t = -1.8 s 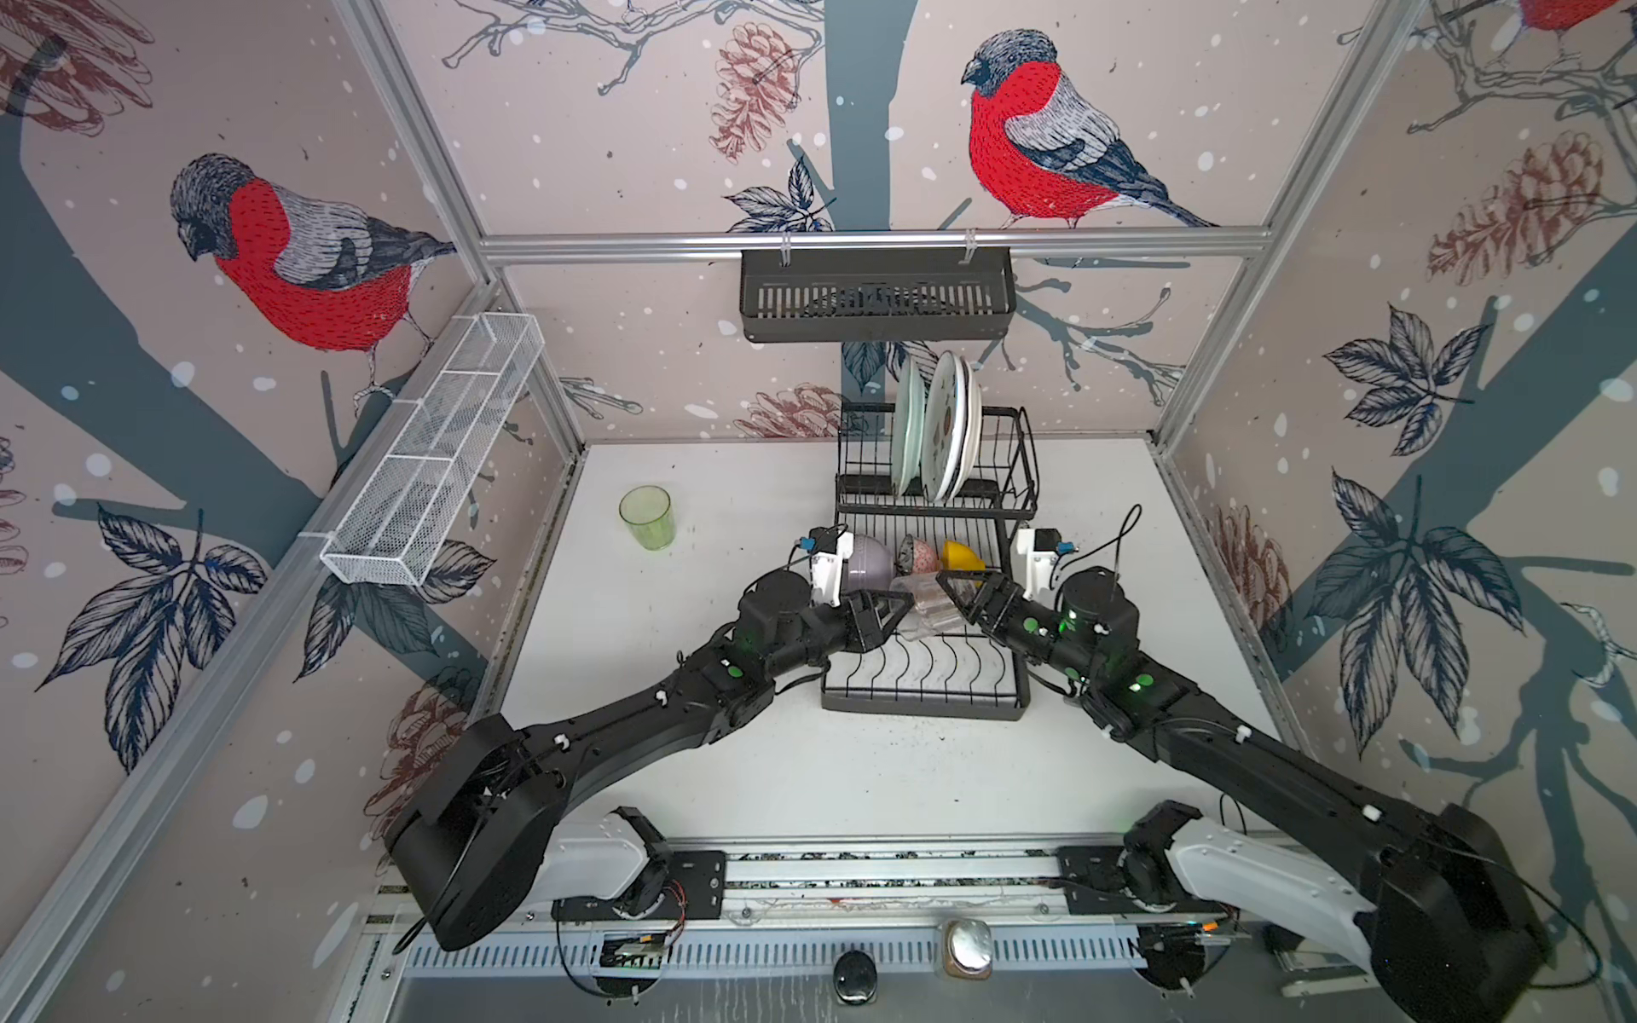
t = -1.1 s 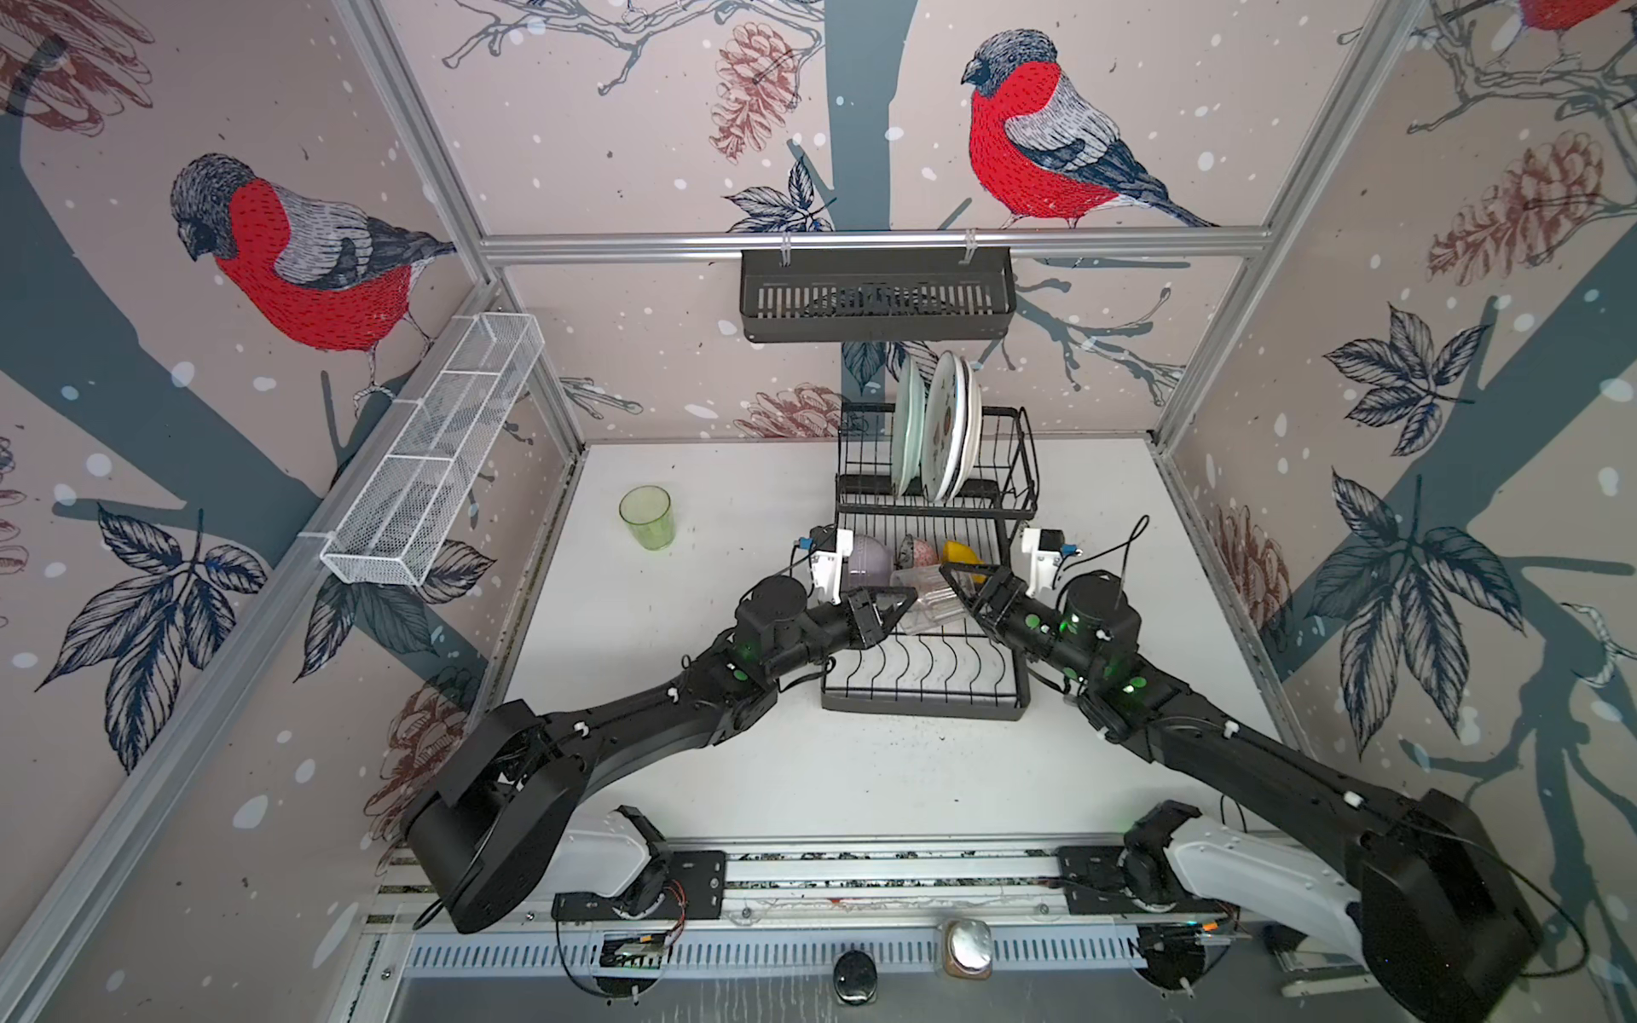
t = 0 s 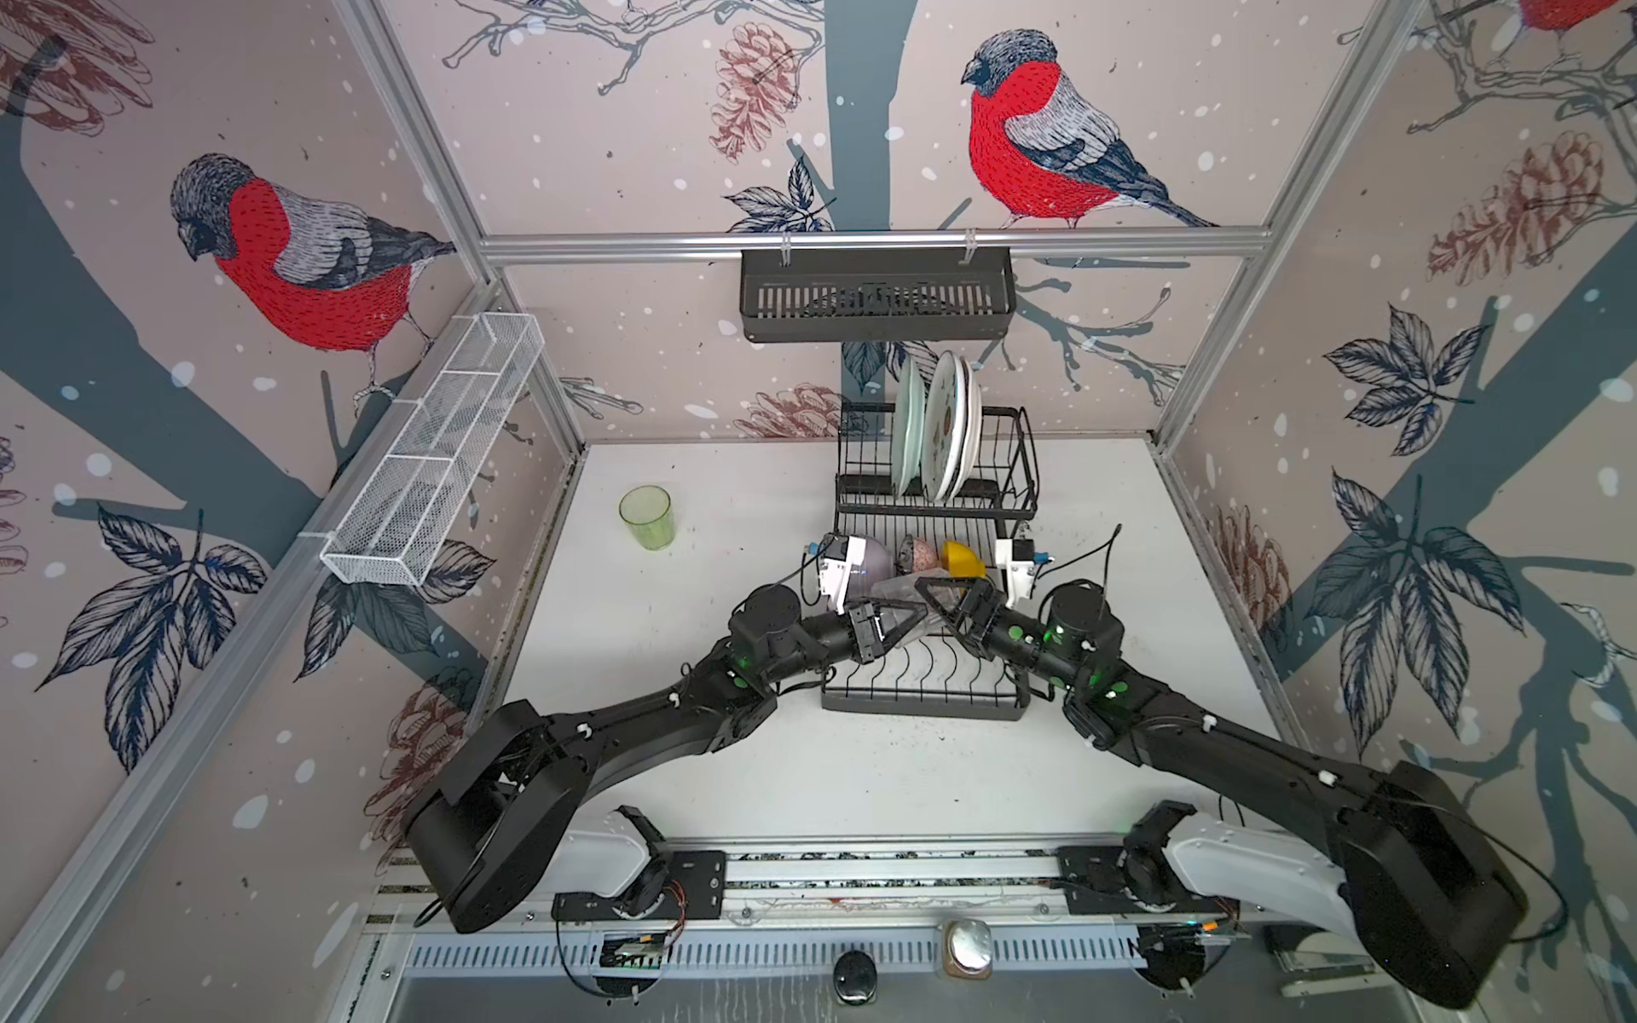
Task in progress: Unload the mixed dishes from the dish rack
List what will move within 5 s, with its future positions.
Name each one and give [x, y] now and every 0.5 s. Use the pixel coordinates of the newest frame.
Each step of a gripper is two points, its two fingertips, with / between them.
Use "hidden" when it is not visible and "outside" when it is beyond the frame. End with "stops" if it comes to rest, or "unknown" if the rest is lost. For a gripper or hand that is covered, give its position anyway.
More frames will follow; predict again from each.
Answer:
clear pinkish cup: [903, 593] [890, 588] hidden hidden [732, 506] stops
left gripper: [926, 609]/[908, 601] [913, 609]/[895, 598] [836, 574]/[818, 555] [760, 540]/[742, 511] [763, 515]/[744, 494] [767, 504]/[746, 486] [770, 504]/[749, 486] [772, 506]/[749, 488] [778, 506]/[763, 480] [781, 517]/[775, 484] [781, 547]/[774, 510]
right gripper: [916, 583]/[952, 627] [921, 598]/[959, 637] [948, 610]/[977, 653] [975, 621]/[995, 670] [980, 627]/[998, 675] [985, 631]/[1003, 680] [990, 635]/[1007, 683] [990, 636]/[1006, 685] [990, 637]/[1005, 685] [989, 633]/[1004, 680] [980, 624]/[997, 669]

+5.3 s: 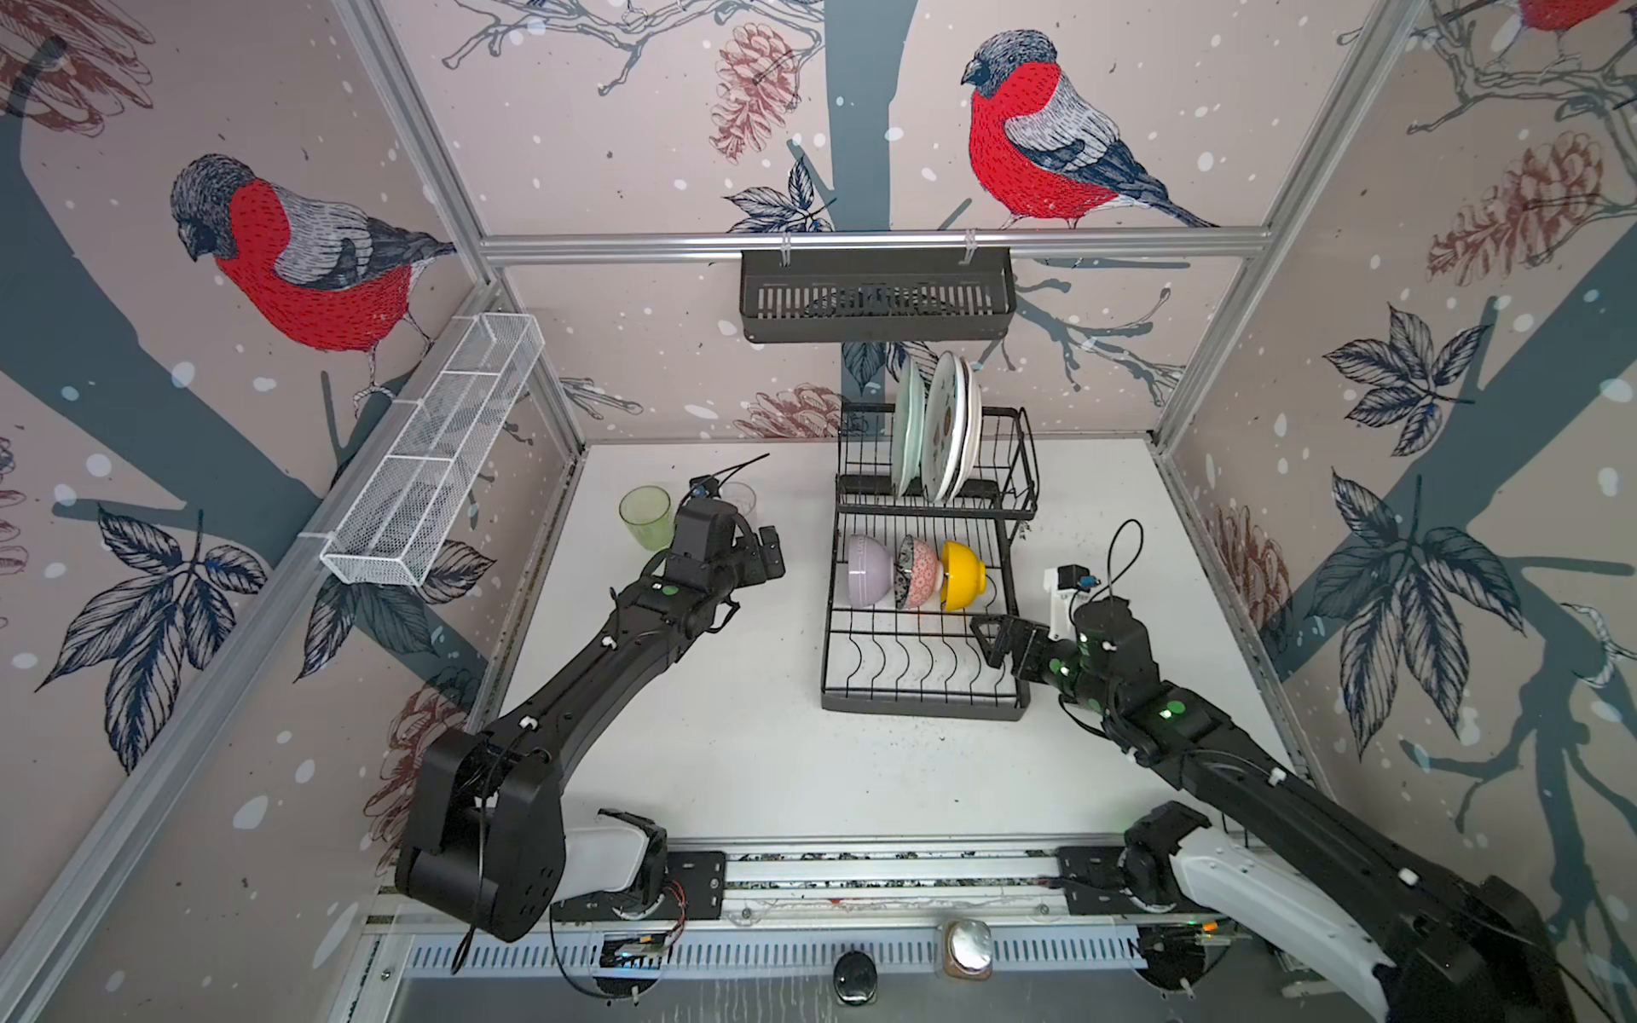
left gripper: [783, 570]/[773, 529] [791, 615]/[792, 573] [796, 641]/[809, 596] [797, 647]/[813, 601] [797, 648]/[815, 602] stops
right gripper: [972, 619]/[990, 662] [960, 601]/[976, 641] [953, 600]/[968, 638] [952, 597]/[967, 636] [949, 595]/[963, 632] [946, 590]/[958, 626] [945, 584]/[955, 619] [943, 579]/[951, 615] stops

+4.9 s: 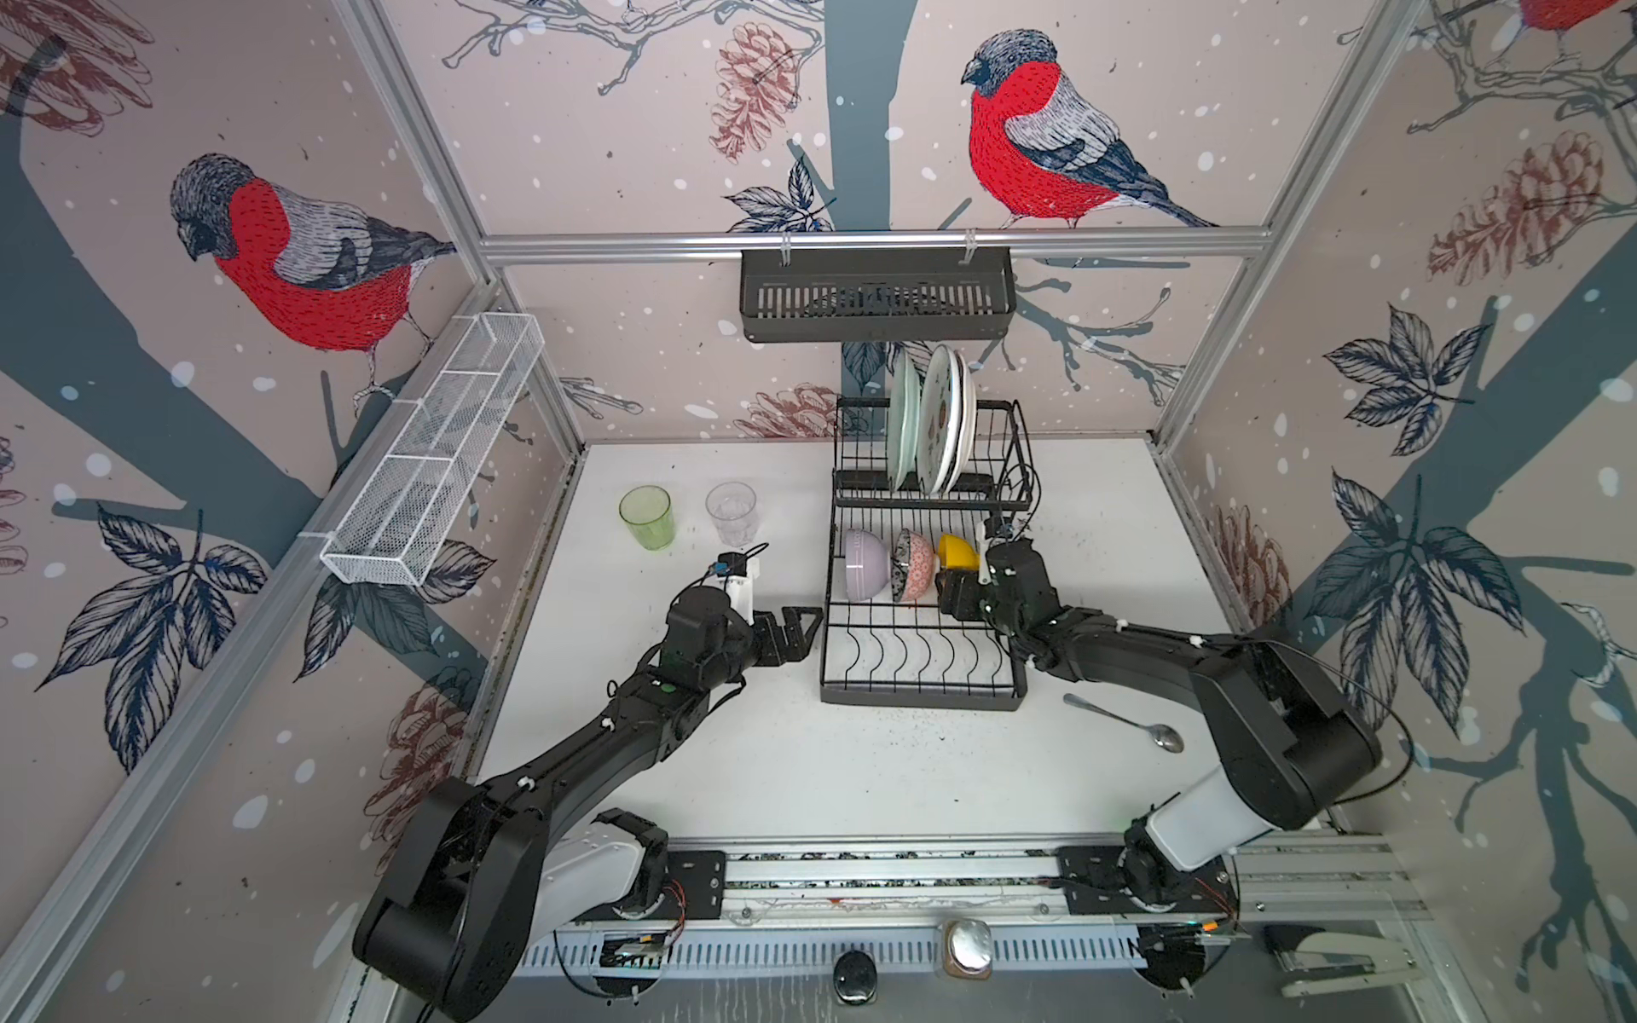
right gripper: [939, 573]/[944, 611] [941, 573]/[946, 611] [946, 575]/[951, 611] [958, 579]/[963, 615] [965, 584]/[970, 619] [969, 587]/[971, 623] [967, 591]/[970, 628] [967, 587]/[971, 625] [968, 582]/[969, 616] stops

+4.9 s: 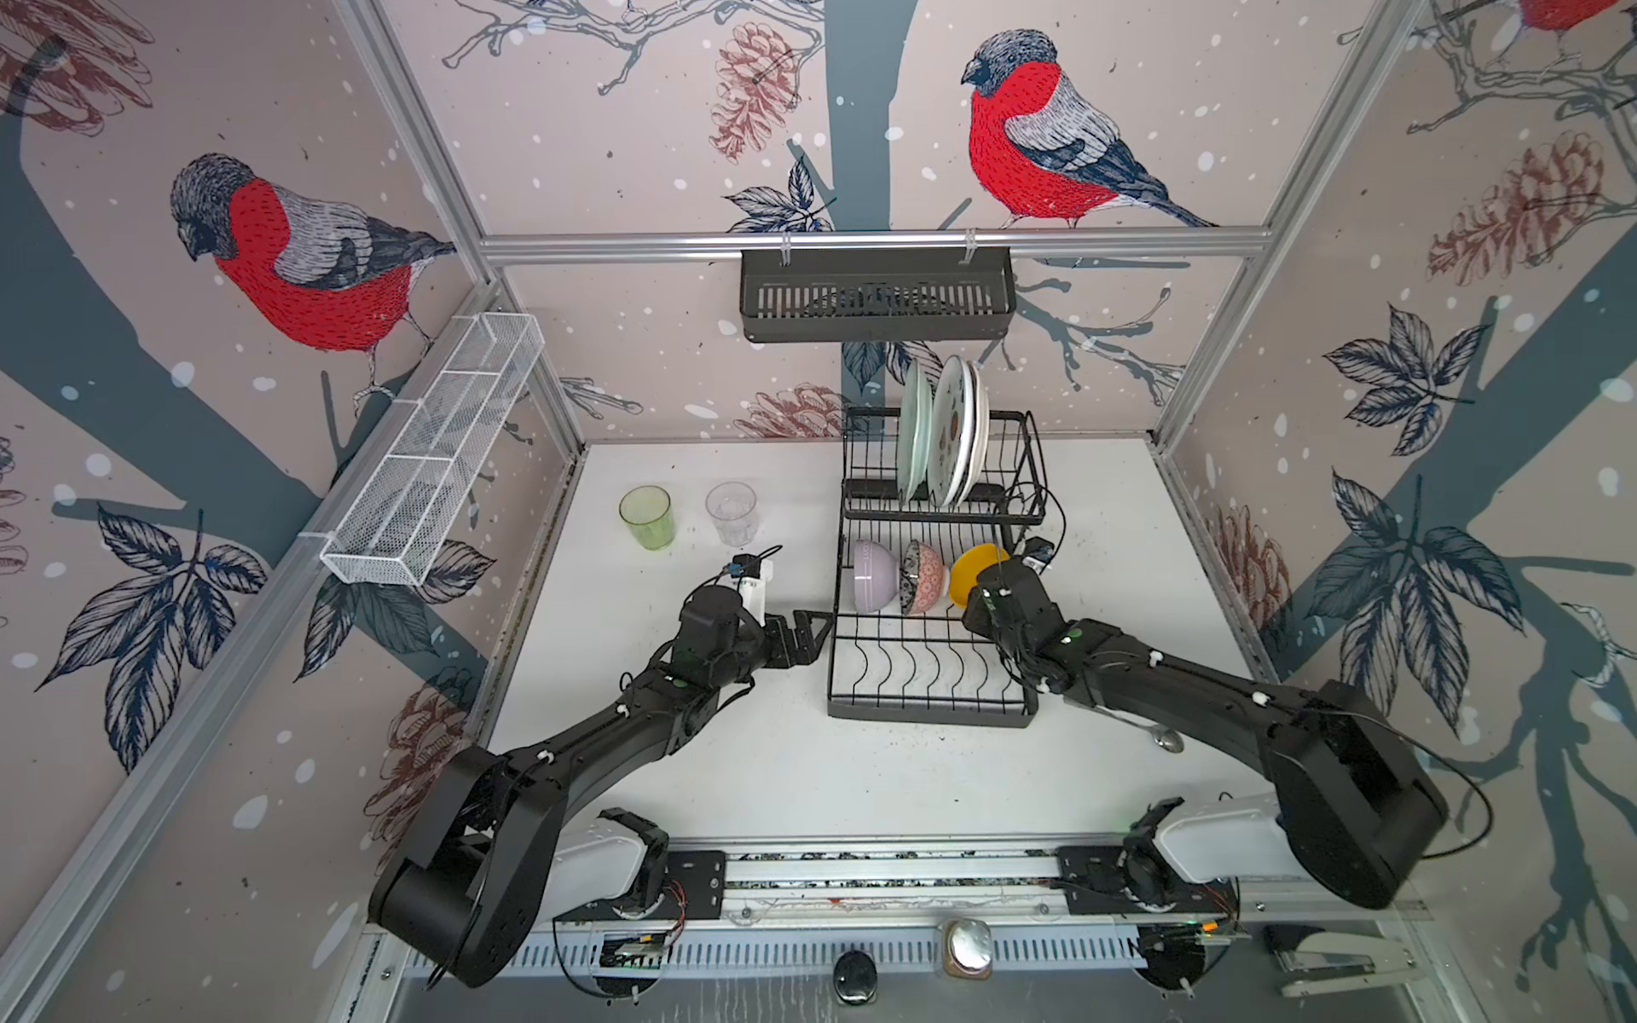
yellow bowl: [982, 578] [980, 579] [978, 583] [980, 586] [980, 586] [975, 587] [975, 593] [972, 598] [960, 613] [947, 624] [938, 625]
left gripper: [816, 660]/[834, 611] [816, 660]/[834, 611] [816, 660]/[834, 611] [816, 660]/[834, 611] [816, 660]/[834, 611] [816, 660]/[834, 611] [818, 660]/[836, 611] [818, 660]/[836, 611] [823, 660]/[841, 613] [830, 661]/[851, 612] [854, 665]/[874, 615]
right gripper: [980, 583]/[967, 614] [981, 584]/[971, 614] [983, 587]/[978, 615] [986, 588]/[981, 616] [983, 588]/[978, 614] [977, 587]/[975, 612] [977, 591]/[977, 616] [975, 595]/[975, 621] [958, 616]/[962, 638] [946, 632]/[951, 652] [942, 635]/[946, 653]

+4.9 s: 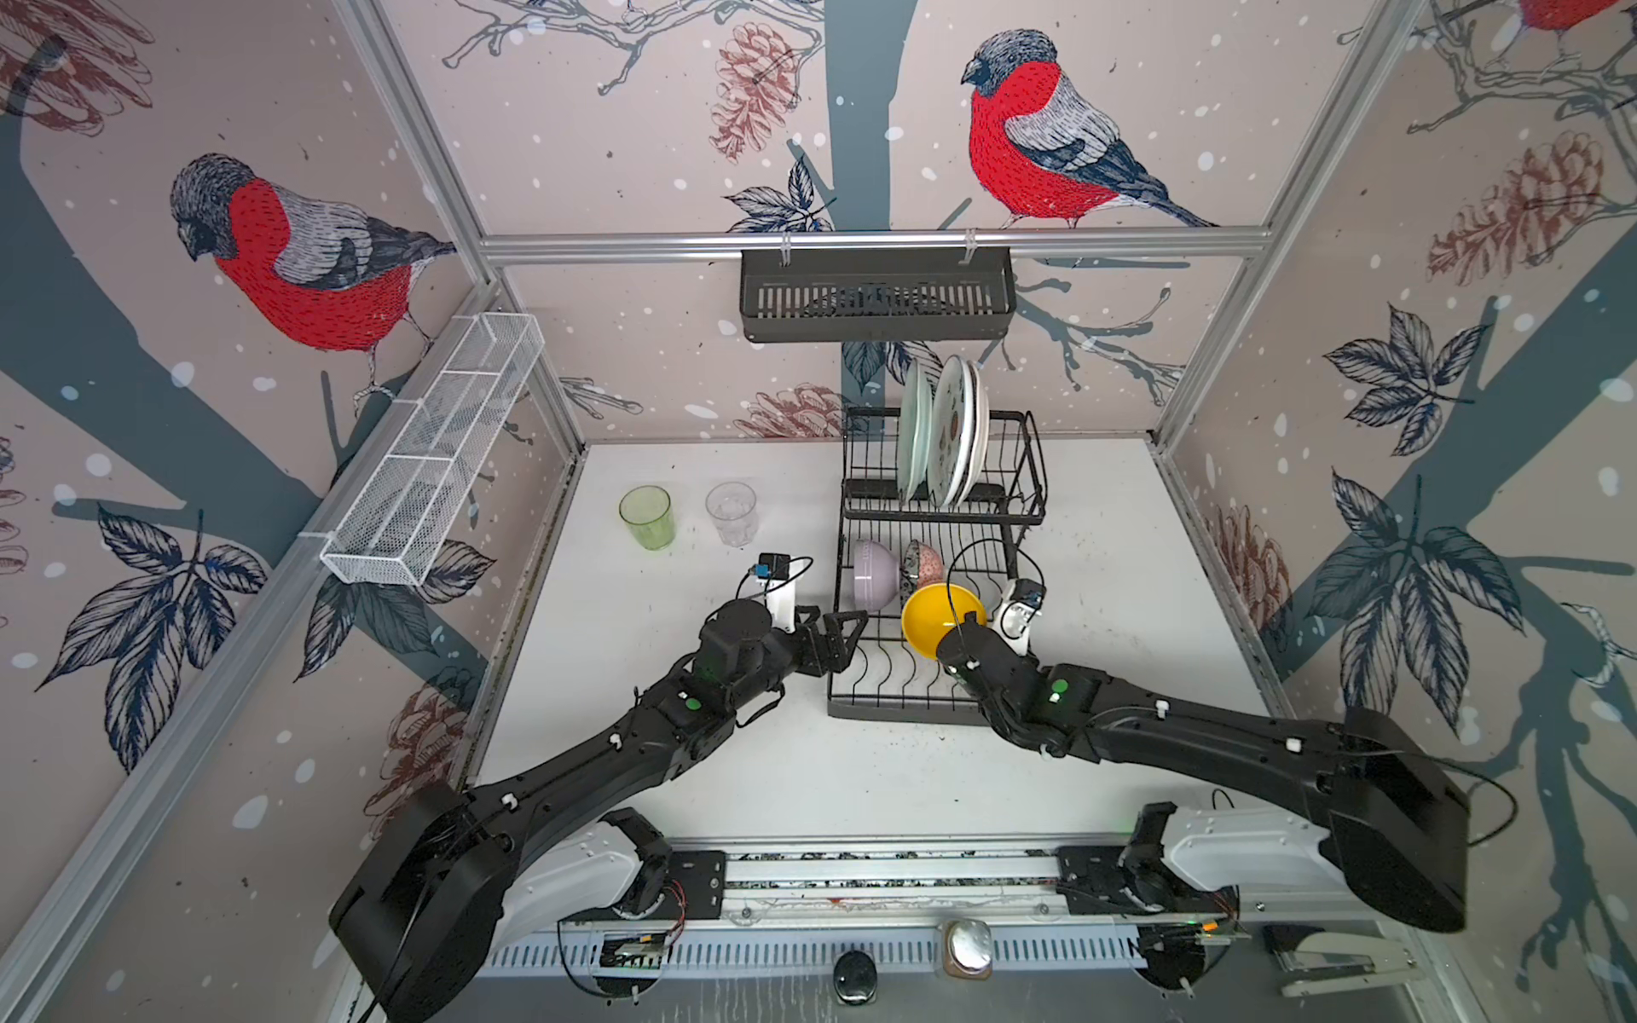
yellow bowl: [941, 624] [926, 627] [915, 628] [902, 630] [888, 628] [880, 621] [872, 614] [867, 604] [847, 598] [774, 592] [711, 581]
left gripper: [847, 665]/[867, 614] [883, 665]/[900, 621] [880, 661]/[892, 617] [875, 654]/[882, 617] [863, 643]/[871, 623] [857, 637]/[864, 619] [849, 629]/[857, 611] [844, 621]/[852, 604] [826, 616]/[834, 598] [762, 608]/[768, 592] [701, 596]/[706, 581]
right gripper: [944, 634]/[949, 652] [934, 637]/[936, 655] [926, 640]/[928, 659] [919, 643]/[918, 663] [911, 638]/[908, 670] [903, 629]/[905, 670] [898, 627]/[903, 670] [885, 627]/[895, 670] [898, 624]/[908, 670] [911, 624]/[919, 668] [929, 614]/[936, 657]

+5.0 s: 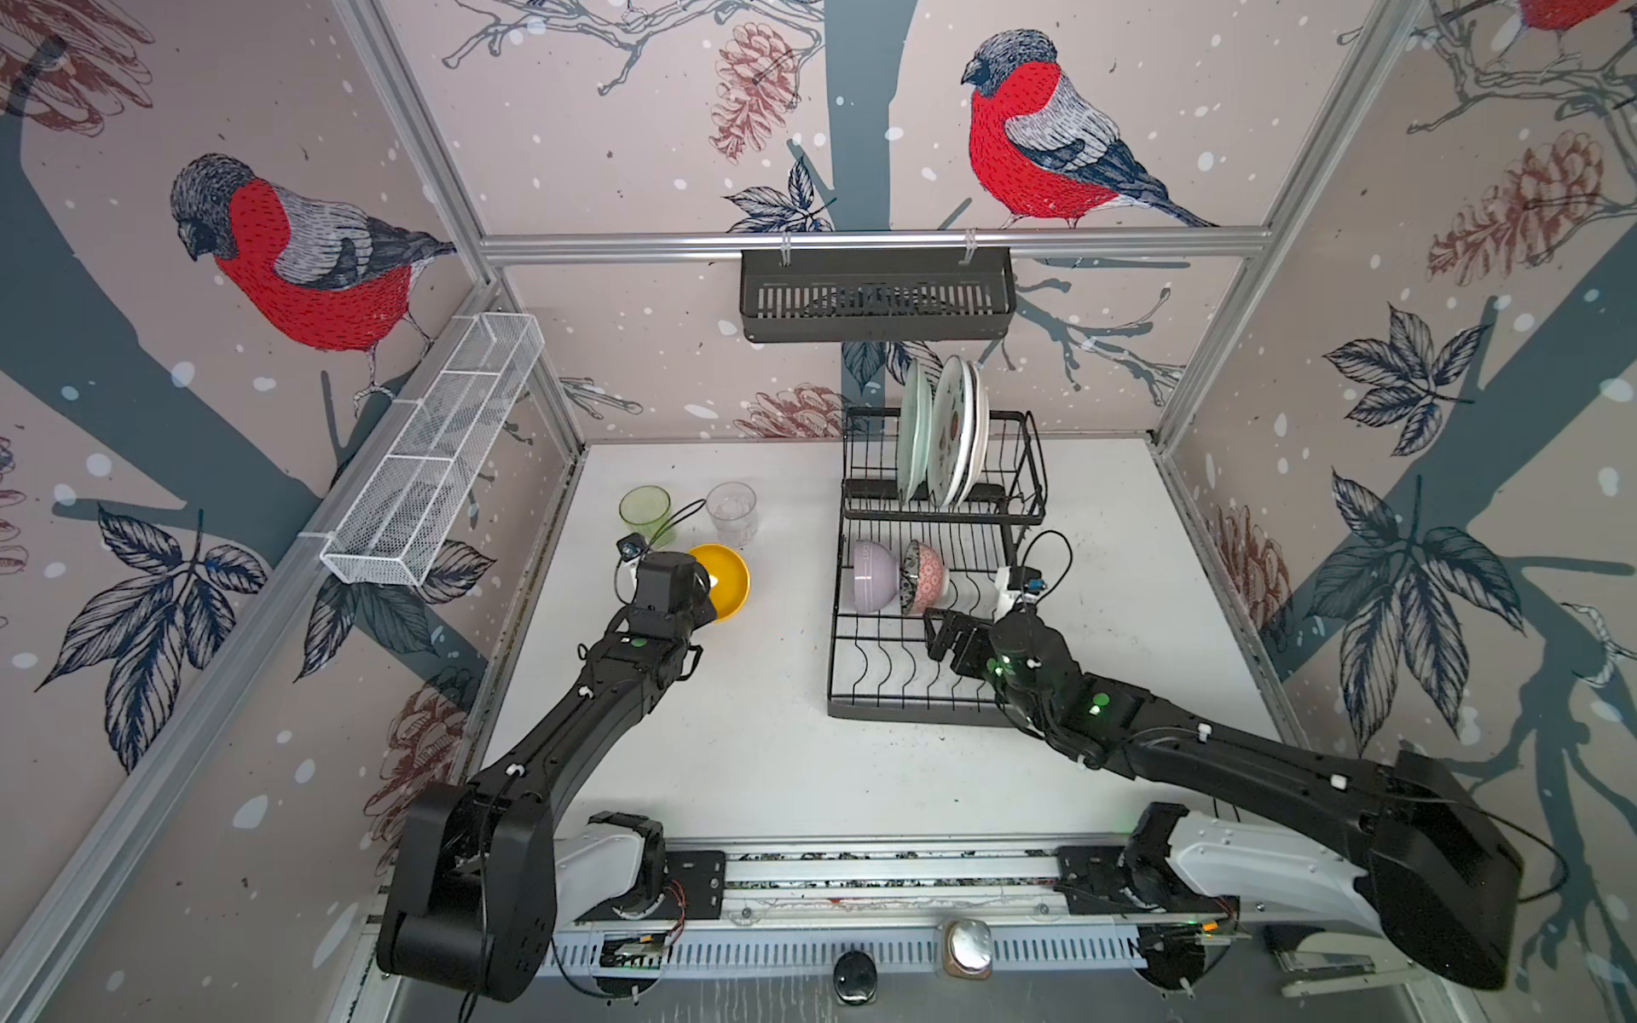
left gripper: [701, 596]/[706, 581] [696, 609]/[701, 593] [710, 612]/[701, 582] [730, 615]/[713, 580] [762, 612]/[752, 571] [789, 624]/[790, 577] [803, 639]/[811, 588] stops
right gripper: [929, 614]/[936, 657] [931, 609]/[941, 655] [931, 612]/[941, 658] [920, 618]/[934, 663] [912, 618]/[929, 662] [908, 611]/[926, 655] [903, 604]/[921, 644] [909, 588]/[925, 628] [906, 580]/[922, 619] [910, 581]/[924, 620] [918, 591]/[927, 629]

